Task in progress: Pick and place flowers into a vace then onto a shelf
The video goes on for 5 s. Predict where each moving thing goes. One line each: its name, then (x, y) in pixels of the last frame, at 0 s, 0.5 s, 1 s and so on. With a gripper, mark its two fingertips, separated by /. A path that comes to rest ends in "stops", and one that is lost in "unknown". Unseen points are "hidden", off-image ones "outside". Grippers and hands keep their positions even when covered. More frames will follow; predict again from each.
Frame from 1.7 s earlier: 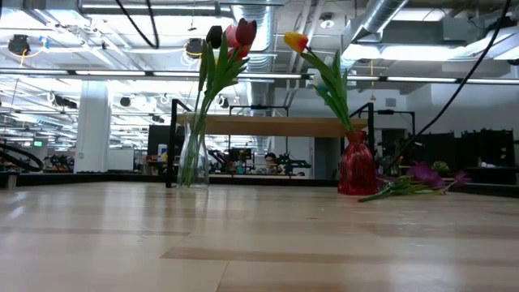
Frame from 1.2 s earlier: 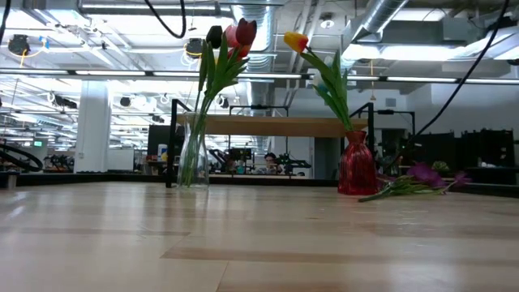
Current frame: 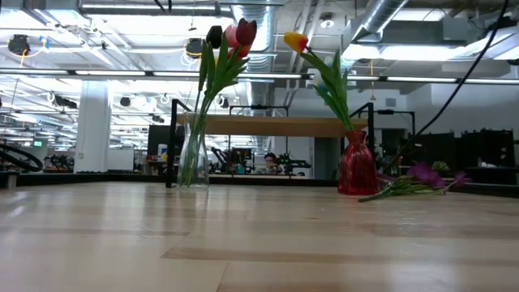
black tulip: hidden hidden (167, 11) (171, 23) (179, 39) (183, 55) (193, 91) (178, 99) stops
robot's left gripper: outside outside outside (171, 2)/(171, 2) (183, 25)/(183, 25) (186, 28)/(186, 27) (181, 41)/(183, 33) (164, 43)/(165, 33) (155, 1)/outside outside outside
robot's right gripper: outside outside outside outside outside outside outside outside (381, 38)/(372, 47) (429, 105)/(421, 98) (410, 152)/(402, 141)

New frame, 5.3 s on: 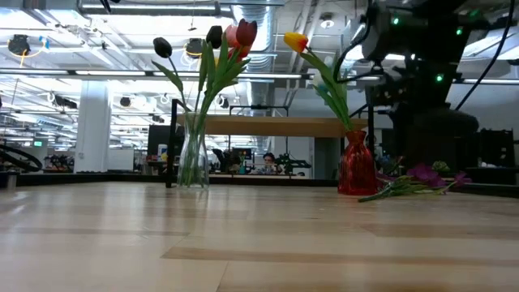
purple flower bunch: (415, 183) (415, 183) (419, 185) (436, 187) (450, 171) (389, 82) (337, 22) (306, 10) (291, 5) (280, 2) (261, 2)
robot's right gripper: (407, 167)/(397, 157) (406, 186)/(394, 176) (413, 203)/(401, 195) (418, 200)/(417, 199) (438, 192)/(437, 192) (373, 61)/(373, 61) outside outside outside outside outside

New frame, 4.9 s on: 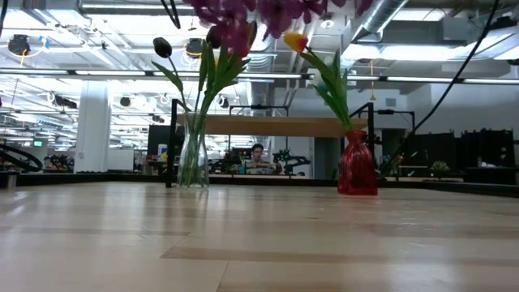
purple flower bunch: (266, 0) (243, 10) (222, 13) (211, 7) (215, 0) (225, 0) (237, 0) (244, 0) (247, 0) hidden hidden

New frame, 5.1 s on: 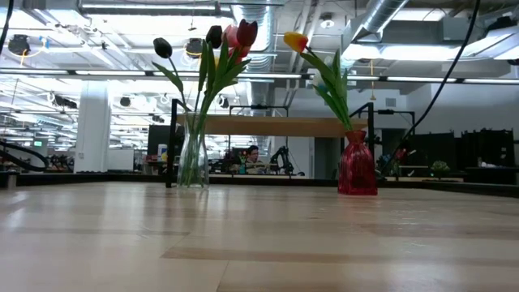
purple flower bunch: hidden hidden hidden hidden hidden hidden (397, 4) (387, 23) (372, 41) (363, 53) (358, 62)
robot's right gripper: outside outside outside outside outside outside (395, 0)/(395, 0) (382, 41)/(382, 41) (371, 59)/(371, 59) (367, 67)/(368, 67) (362, 73)/(367, 76)

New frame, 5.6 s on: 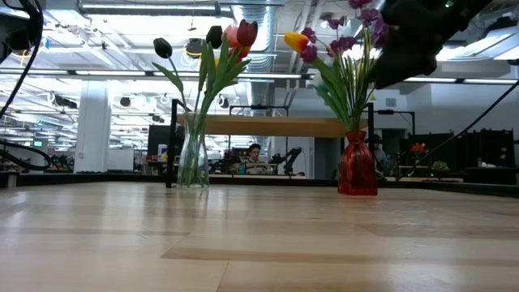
purple flower bunch: (351, 73) (356, 76) (366, 74) (375, 73) stops
robot's right gripper: (367, 81)/(373, 88) (391, 72)/(394, 78) (424, 53)/(422, 62) (454, 65)/(456, 73) (431, 95)/(434, 106) (382, 150)/(399, 155) (347, 155)/(372, 159) (344, 156)/(373, 150) (375, 126)/(404, 127) (400, 126)/(418, 135) (364, 125)/(392, 127)

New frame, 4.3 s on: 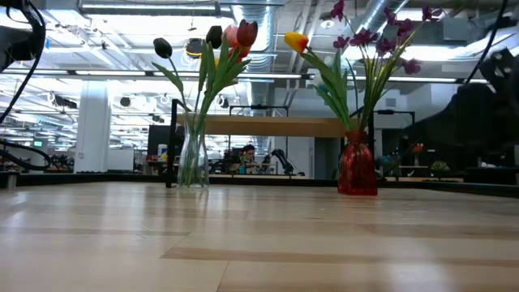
robot's right gripper: (402, 130)/(420, 136) (377, 125)/(402, 130) (358, 129)/(388, 132) (355, 130)/(386, 133) (353, 138)/(384, 140) (351, 137)/(383, 140) (353, 138)/(385, 139) (361, 132)/(386, 136) (365, 124)/(385, 120) (436, 105)/(437, 105) outside

